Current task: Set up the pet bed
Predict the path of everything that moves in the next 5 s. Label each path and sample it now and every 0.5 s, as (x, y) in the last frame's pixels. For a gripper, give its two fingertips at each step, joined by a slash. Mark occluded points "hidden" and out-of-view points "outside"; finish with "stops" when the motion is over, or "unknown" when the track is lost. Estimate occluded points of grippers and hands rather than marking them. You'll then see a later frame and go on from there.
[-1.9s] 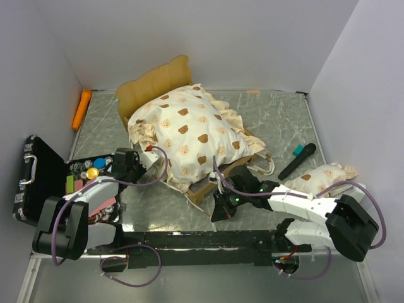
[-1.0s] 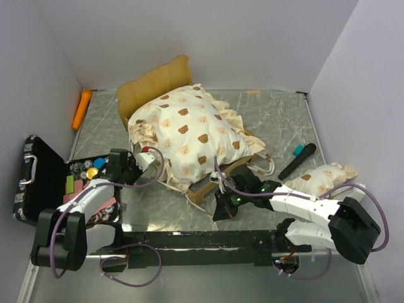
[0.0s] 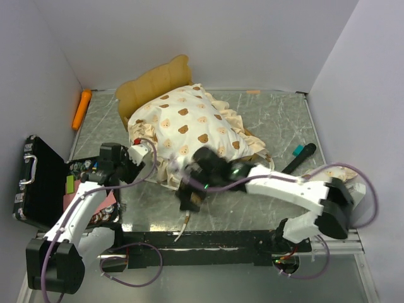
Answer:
wooden pet bed frame: (184, 129) (184, 129) (184, 129) (185, 131) (185, 134) (185, 135) (182, 136) (181, 137) (181, 137) (179, 139) (192, 142)
large ruffled bear-print cushion: (191, 135) (191, 135) (191, 135) (190, 138) (188, 142) (187, 143) (185, 146) (183, 147) (183, 149) (180, 152) (191, 152)
robot's left gripper: (128, 166)/(137, 174) (164, 164)/(170, 181) (203, 174)/(203, 196) (203, 194)/(202, 200) (165, 193)/(165, 196) (152, 179)/(150, 193) (152, 172)/(150, 191) (160, 114)/(173, 131) (169, 124)/(179, 131) (171, 121)/(182, 130) (181, 116)/(192, 130)
robot's right gripper: (180, 209)/(185, 189) (239, 133)/(256, 129) (238, 142)/(250, 141) (245, 153)/(252, 153) (229, 177)/(236, 176) (215, 187)/(226, 185) (231, 143)/(247, 135) (236, 91)/(248, 84) (220, 92)/(229, 85) (222, 95)/(223, 95) (249, 114)/(250, 113)

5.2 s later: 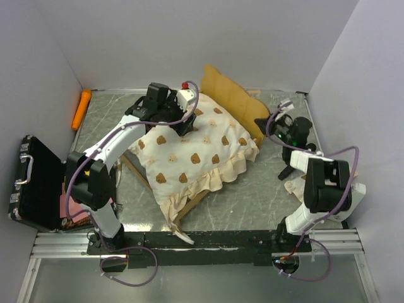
wooden pet bed frame: (196, 143) (230, 123) stops
large ruffled bear-print cushion: (194, 152) (219, 126) (222, 125) (222, 125) (221, 125) (221, 122) (222, 121) (225, 122) (228, 123) (230, 123) (232, 124)
robot's left gripper: (181, 114)/(193, 129) (173, 113)/(186, 130) (151, 137)/(164, 149) (158, 147)/(164, 154) (157, 148)/(163, 155) (154, 149)/(163, 161) (160, 157)/(161, 159) (167, 151)/(167, 151) (192, 132)/(192, 132) stops
robot's right gripper: (257, 119)/(258, 118) (286, 131)/(289, 131) (283, 133)/(299, 137) (259, 128)/(281, 124) (246, 145)/(264, 139) (258, 134)/(258, 134) (261, 128)/(261, 128) (254, 131)/(266, 126) (240, 132)/(254, 123) (205, 155)/(212, 144) (185, 172)/(191, 161)

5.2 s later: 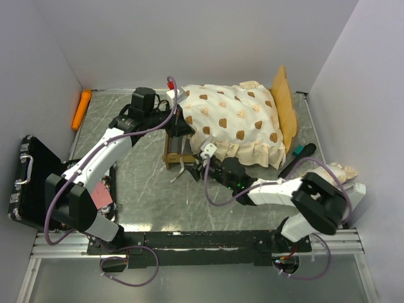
robot's left gripper: (195, 132)/(195, 132) (196, 131)/(196, 131) (189, 121)/(197, 130) (174, 105)/(188, 123) (176, 134)/(183, 145) (185, 145)/(185, 145) (187, 147)/(187, 147) (183, 148)/(187, 154) (177, 147)/(181, 163) (181, 148)/(185, 163) (184, 152)/(184, 152)
robot's right gripper: (184, 165)/(192, 156) (177, 152)/(185, 145) (175, 146)/(175, 146) (185, 120)/(185, 120) (184, 114)/(184, 114) (188, 116)/(188, 116) (187, 126)/(187, 126) (185, 142)/(185, 142) (183, 143)/(183, 143) (183, 149)/(183, 149) (185, 151)/(185, 151)

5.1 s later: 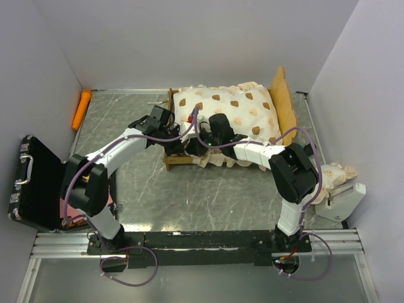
robot's left gripper: (184, 152)/(184, 152) (187, 161)/(187, 161) (194, 165)/(194, 166) (187, 163)/(188, 166) (175, 150)/(179, 161) (180, 153)/(182, 159) (181, 145)/(184, 154) (175, 151)/(177, 162) (177, 150)/(178, 161) (181, 156)/(180, 169) (187, 164)/(187, 164)
robot's right gripper: (185, 151)/(185, 151) (185, 149)/(185, 149) (185, 151)/(185, 151) (188, 148)/(188, 148) (185, 153)/(185, 153) (182, 150)/(185, 147) (186, 153)/(194, 144) (194, 179)/(199, 171) (193, 177)/(197, 174) (194, 175)/(198, 171) (195, 174)/(199, 171)

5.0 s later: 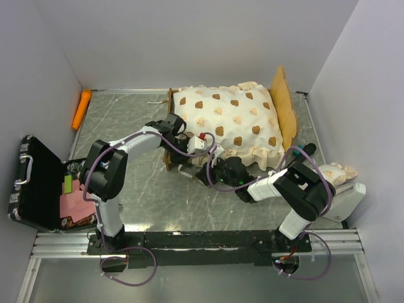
wooden pet bed frame: (231, 124) (231, 123) (233, 122) (234, 121) (234, 121) (234, 121) (231, 118) (227, 114) stops
large ruffled bear-print cushion: (228, 125) (228, 124) (232, 122) (233, 122) (234, 121) (234, 121) (229, 118) (225, 115) stops
robot's left gripper: (187, 164)/(187, 165) (189, 163)/(189, 165) (193, 163)/(193, 164) (195, 164)/(196, 165) (196, 164)/(196, 165) (196, 163)/(196, 165) (194, 159)/(194, 161) (193, 153)/(194, 155) (183, 148)/(189, 161) (171, 150)/(176, 165) (194, 160)/(192, 180)
robot's right gripper: (195, 174)/(199, 170) (197, 175)/(202, 171) (202, 183)/(208, 178) (197, 170)/(205, 165) (199, 163)/(202, 162) (201, 163)/(201, 163) (207, 186)/(207, 186) (204, 194)/(204, 194) (202, 191)/(202, 191) (204, 190)/(204, 190) (204, 186)/(204, 186)

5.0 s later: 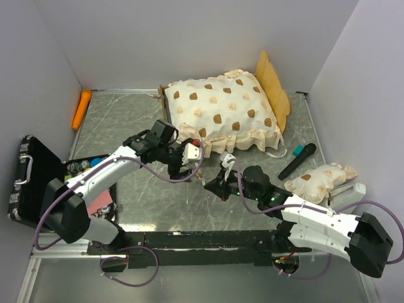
robot's left gripper: (193, 160)/(191, 180) (206, 163)/(203, 179) (192, 171)/(192, 171) (182, 171)/(182, 171) (179, 176)/(179, 176) (180, 178)/(180, 194) (184, 158)/(189, 165) (185, 162)/(185, 162) (185, 163)/(185, 163) (174, 159)/(179, 165) (166, 149)/(171, 158)
robot's right gripper: (204, 186)/(204, 186) (203, 183)/(203, 183) (201, 179)/(207, 173) (197, 185)/(204, 177) (203, 180)/(203, 180) (202, 170)/(202, 170) (199, 168)/(199, 168) (195, 163)/(195, 163) (185, 154)/(185, 154) (183, 159)/(183, 159) (177, 156)/(177, 156)

